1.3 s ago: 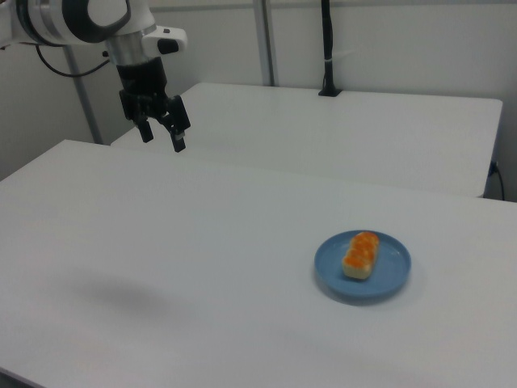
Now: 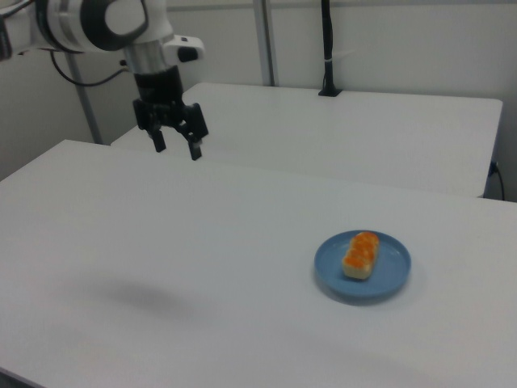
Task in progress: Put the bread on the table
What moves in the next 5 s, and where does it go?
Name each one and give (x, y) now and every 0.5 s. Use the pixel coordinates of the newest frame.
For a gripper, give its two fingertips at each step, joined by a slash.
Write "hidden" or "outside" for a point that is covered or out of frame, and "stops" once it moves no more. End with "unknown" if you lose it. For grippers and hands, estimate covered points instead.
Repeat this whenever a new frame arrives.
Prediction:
orange-topped bread roll: (361, 255) (361, 255) (361, 255) (361, 255) (357, 246) (351, 233) (329, 222) (263, 221) (255, 228) stops
gripper: (196, 158)/(163, 151) (283, 174)/(246, 168) (351, 213)/(312, 207) (375, 247)/(338, 240) (379, 258)/(344, 250) (374, 255)/(357, 251) (340, 219)/(323, 216) (270, 223)/(255, 219) (272, 216)/(243, 211) (234, 175)/(203, 171) (202, 158)/(170, 152)

